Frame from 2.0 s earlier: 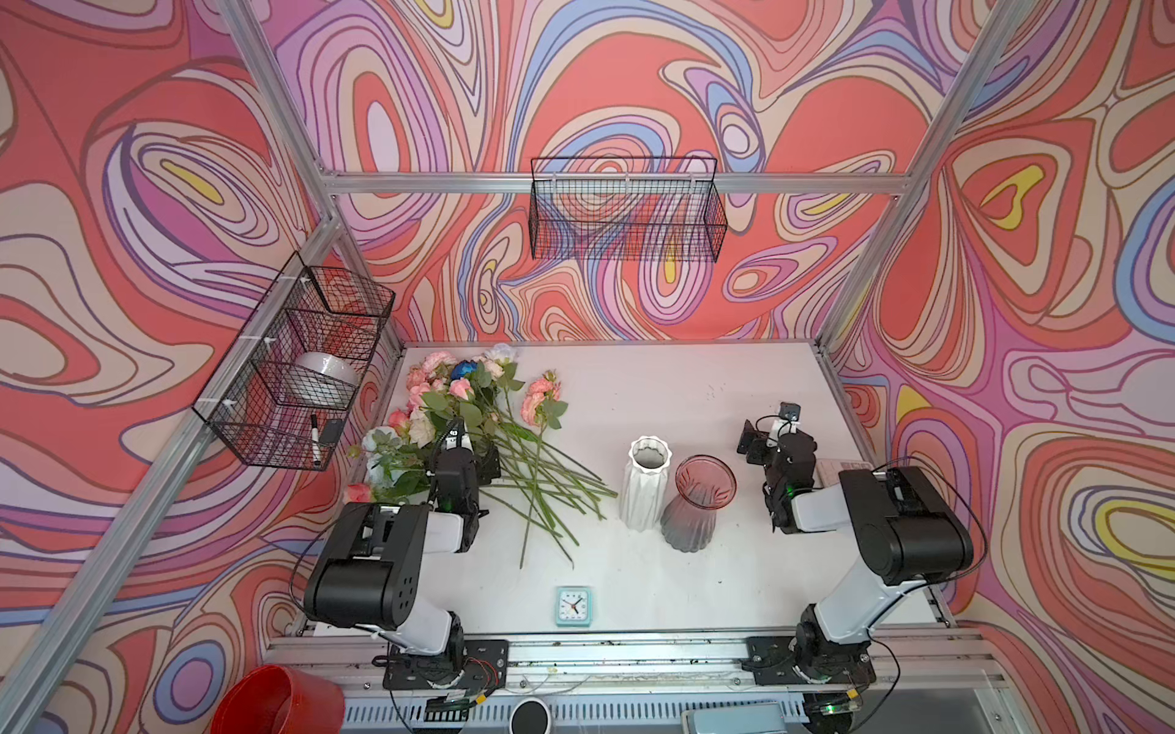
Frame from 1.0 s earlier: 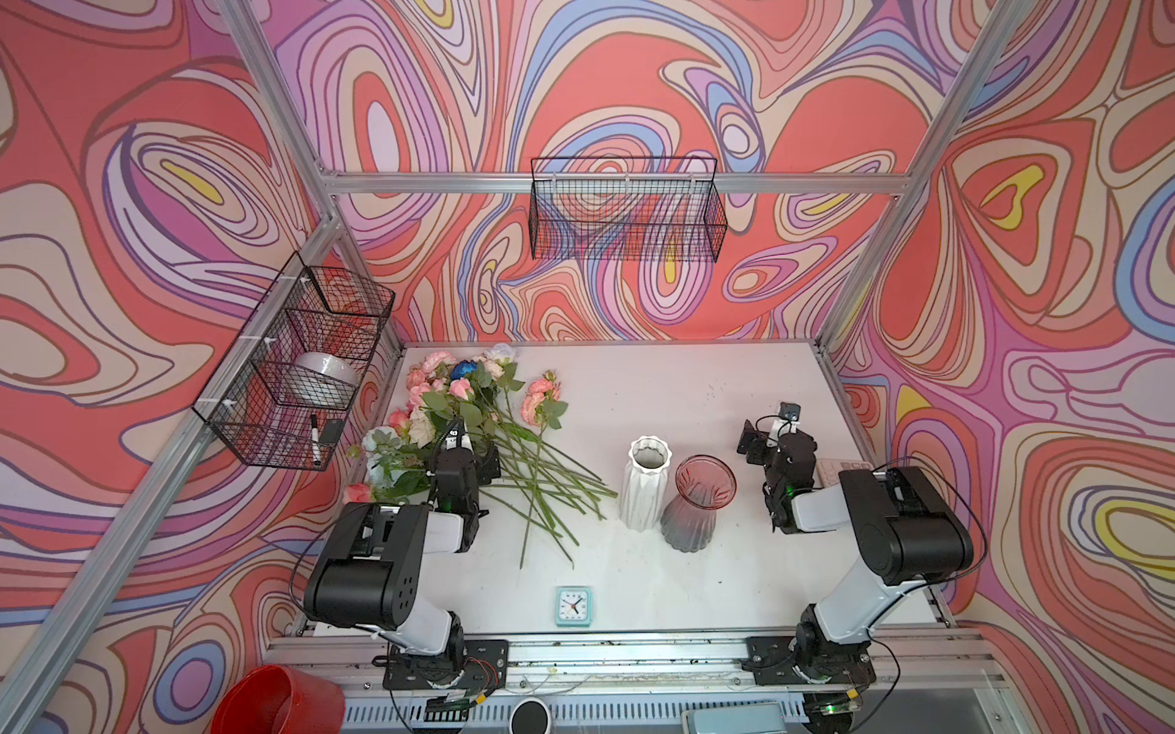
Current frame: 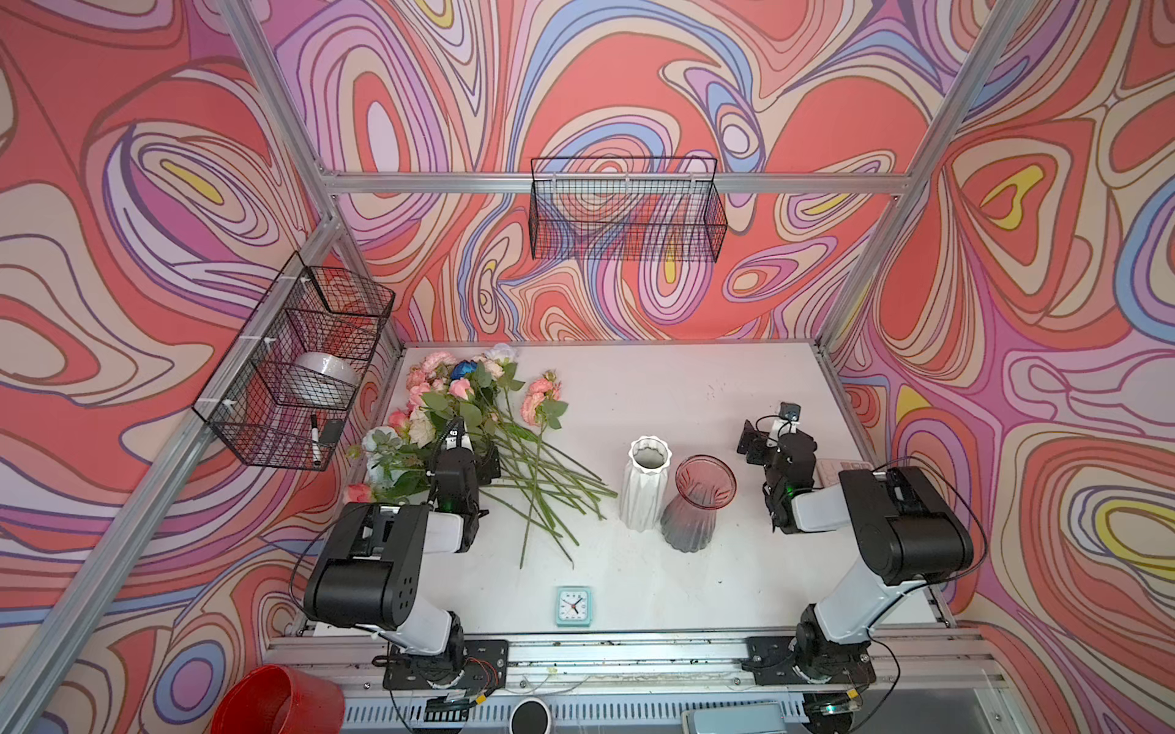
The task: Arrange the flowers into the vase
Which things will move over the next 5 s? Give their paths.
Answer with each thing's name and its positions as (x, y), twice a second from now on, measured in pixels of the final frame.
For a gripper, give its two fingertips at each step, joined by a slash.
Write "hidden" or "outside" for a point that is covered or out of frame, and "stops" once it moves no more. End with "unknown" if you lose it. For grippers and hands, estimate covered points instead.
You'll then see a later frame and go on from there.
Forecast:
red glass vase: (698, 503) (698, 503) (698, 503) (698, 503) (698, 503) (698, 492) (702, 475) (727, 436) (737, 422) stops
robot's left gripper: (442, 448)/(487, 443) (429, 428)/(477, 420) (428, 403)/(461, 373) (531, 423)/(556, 407) (553, 442)/(573, 431) (556, 444)/(575, 435) (557, 444)/(576, 435) (554, 445)/(574, 436) (549, 451)/(571, 441) (536, 455)/(564, 443) (534, 467)/(561, 454)
robot's right gripper: (746, 423)/(789, 429) (760, 407)/(804, 418) (779, 394)/(813, 422) (738, 403)/(765, 421) (707, 463)/(725, 469) (716, 476)/(724, 478) (725, 461)/(729, 462) (750, 413)/(753, 415) (751, 398)/(774, 410) (737, 376)/(764, 386) (710, 505)/(733, 510)

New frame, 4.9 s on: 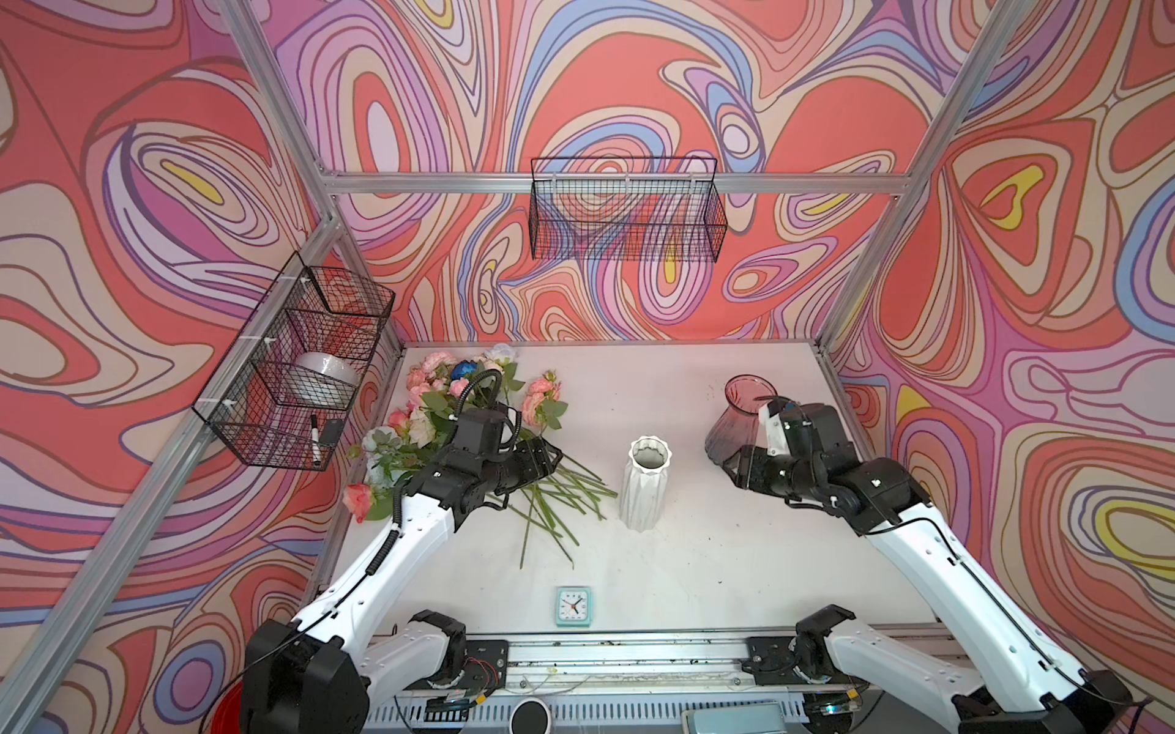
peach multi-bloom flower stem: (540, 437) (540, 437) (540, 437) (540, 437) (540, 437) (540, 437) (540, 437) (540, 440) (541, 350) (574, 248) (631, 230)
pale pink rose: (474, 437) (474, 437) (474, 437) (474, 437) (474, 437) (474, 437) (474, 437) (474, 437) (476, 456) (477, 470) (477, 470)
robot's left gripper: (534, 466)/(561, 453) (533, 469)/(561, 455) (533, 474)/(560, 460) (527, 480)/(555, 466) (523, 473)/(546, 461) (531, 441)/(546, 437) (533, 438)/(544, 436) (536, 435)/(540, 435) (514, 366)/(518, 366) (596, 301)/(601, 302) (649, 282)/(654, 284)
robot's right gripper: (724, 463)/(748, 469) (669, 559)/(686, 563) (639, 535)/(649, 540) (626, 515)/(635, 519) (647, 521)/(662, 526) (665, 525)/(682, 529) (668, 529)/(686, 533) (671, 526)/(688, 529) (673, 516)/(691, 520) (675, 506)/(693, 510) (682, 505)/(700, 508)

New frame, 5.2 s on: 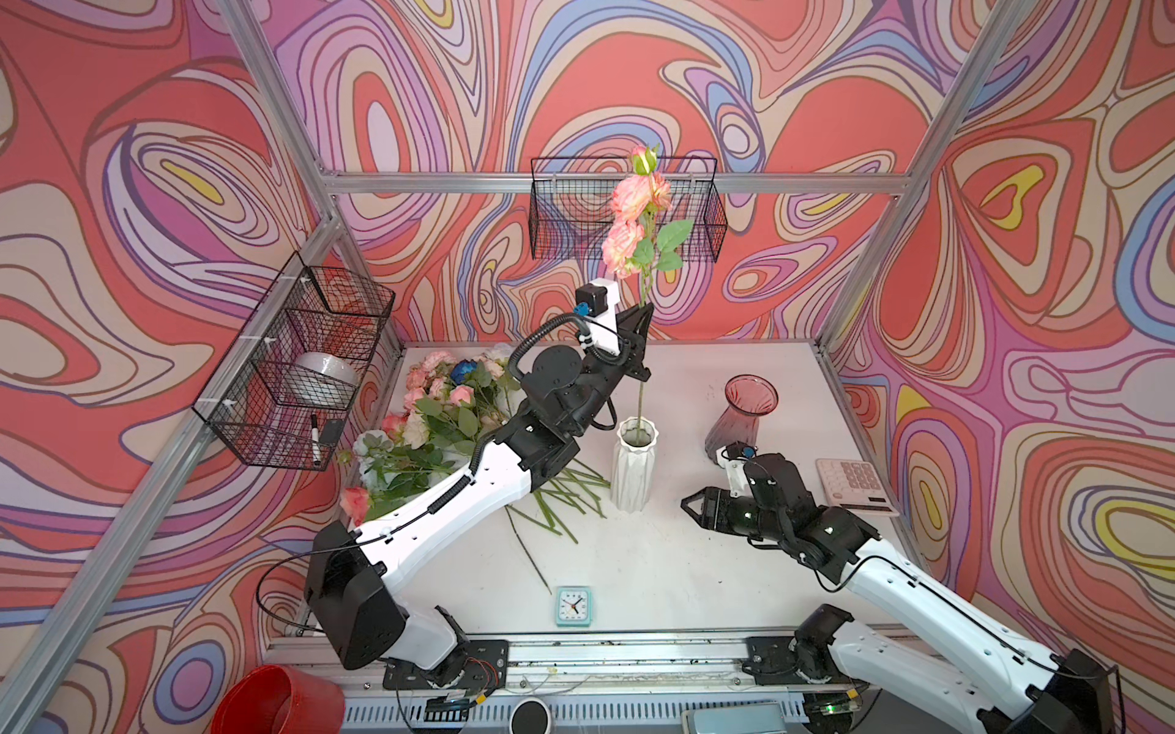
peach multi-bloom flower stem: (643, 261) (630, 356) (626, 367) stops
pale pink rose: (477, 470) (477, 470) (477, 470) (477, 470) (477, 470) (476, 458) (479, 382) (498, 308) (531, 292) (555, 284) (653, 269)
robot's left gripper: (648, 303)/(652, 304) (629, 357)/(645, 361) (572, 377)/(598, 380) (498, 483)/(519, 472) (502, 520)/(514, 511) (507, 512)/(509, 511) (509, 449)/(510, 448) (541, 443)/(542, 444) (558, 452)/(558, 453) (551, 442)/(561, 461) (494, 439)/(528, 447)
robot's right gripper: (682, 504)/(701, 508) (686, 479)/(708, 482) (714, 452)/(745, 455) (702, 471)/(734, 473) (704, 472)/(735, 475) (706, 472)/(736, 475) (706, 465)/(735, 466) (656, 426)/(669, 415) (538, 400)/(546, 382) (544, 373)/(544, 373) (668, 343)/(668, 343)

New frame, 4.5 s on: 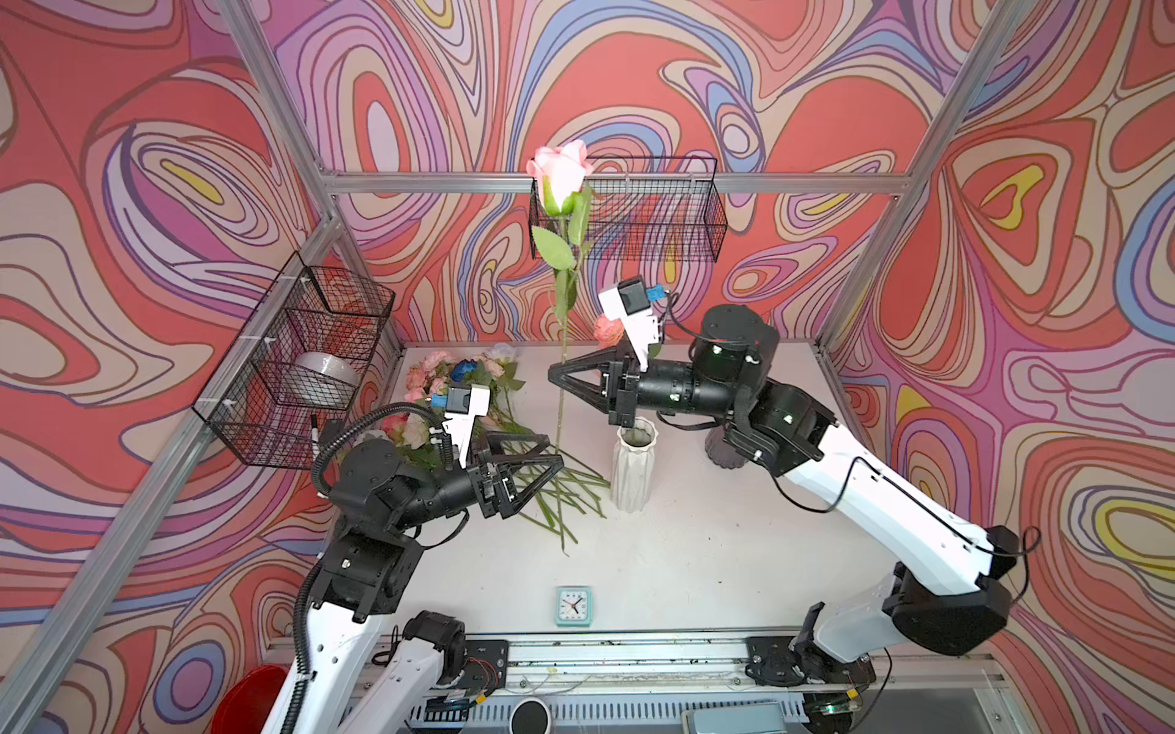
pale pink rose: (560, 283) (659, 268) (699, 278) (673, 314) (657, 350) (646, 376) stops
light blue flower stem: (435, 464) (435, 464) (435, 464) (435, 464) (435, 464) (435, 464) (435, 464) (435, 464) (435, 464) (434, 461) (415, 438)
robot's left gripper: (549, 440)/(561, 460) (493, 441)/(528, 447) (490, 451)/(527, 451) (494, 456)/(530, 455) (496, 459)/(531, 454) (499, 470)/(533, 454) (519, 470)/(531, 462) (493, 477)/(502, 467) (487, 480)/(498, 466) (490, 467)/(493, 462) (477, 455)/(478, 453)
robot's right gripper: (549, 373)/(549, 373) (671, 341)/(671, 341) (679, 317)/(679, 317) (656, 363)/(657, 363) (639, 393)/(672, 384) (663, 410)/(693, 401) (685, 444)/(708, 438) (692, 451)/(714, 446) stops

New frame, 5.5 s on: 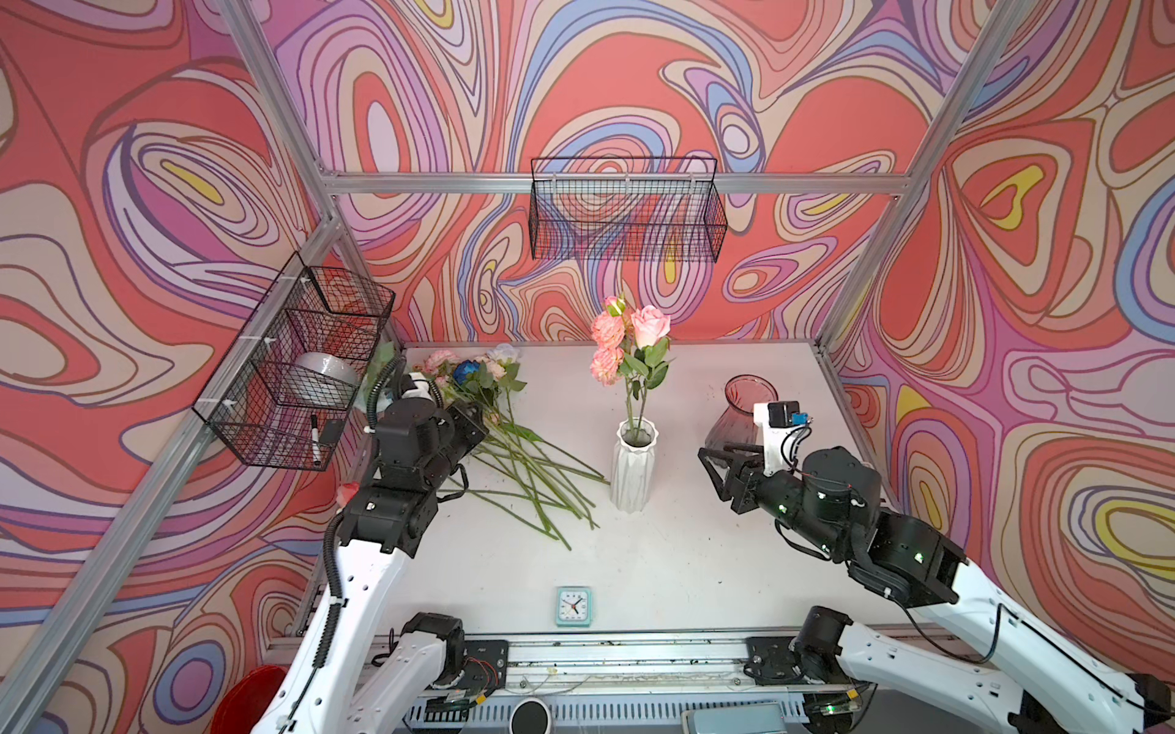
light blue flower stem: (411, 404) (419, 213) (495, 210) (570, 206) (599, 258) (599, 319) (583, 330) stops
robot's left gripper: (476, 407)/(478, 405) (528, 330)/(530, 330) (581, 313)/(583, 314) (621, 329)/(624, 331) (633, 372)/(636, 374) (614, 380)/(645, 395) (558, 407)/(592, 420) (493, 459)/(523, 448) (485, 498)/(495, 486) stops

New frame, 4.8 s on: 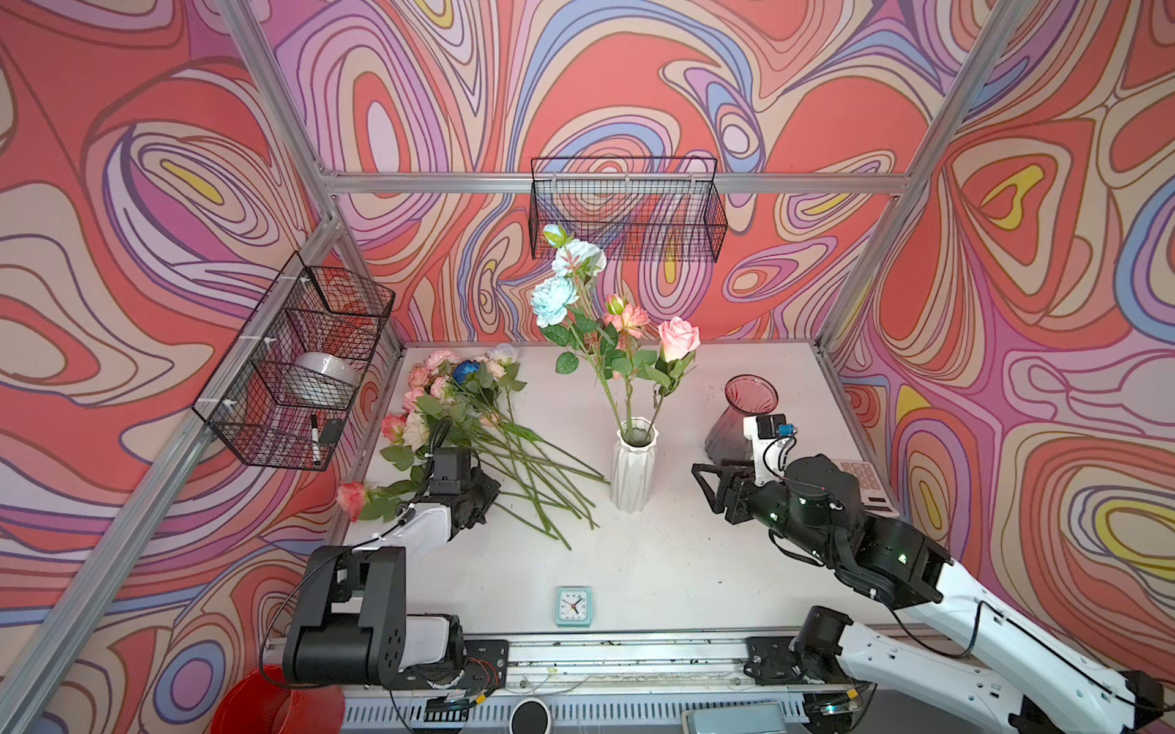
coral rose: (419, 494) (425, 468) (431, 443) (435, 387) (461, 334) (520, 327) (558, 334) (594, 325) (658, 301) (638, 275) (602, 304)
robot's left gripper: (488, 494)/(494, 485) (491, 488)/(493, 486) (482, 467)/(483, 466) (476, 450)/(477, 449) (500, 425)/(501, 424) (528, 459)/(528, 460) (547, 469)/(548, 471) (543, 447)/(551, 474) (512, 437)/(538, 451) stops
robot's right gripper: (694, 467)/(720, 463) (699, 466)/(725, 462) (703, 467)/(730, 463) (702, 469)/(729, 464) (663, 467)/(682, 453) (577, 444)/(590, 421) (552, 420)/(558, 406) (579, 423)/(580, 423) (654, 389)/(655, 388) (655, 342)/(655, 342) (628, 365)/(629, 364)

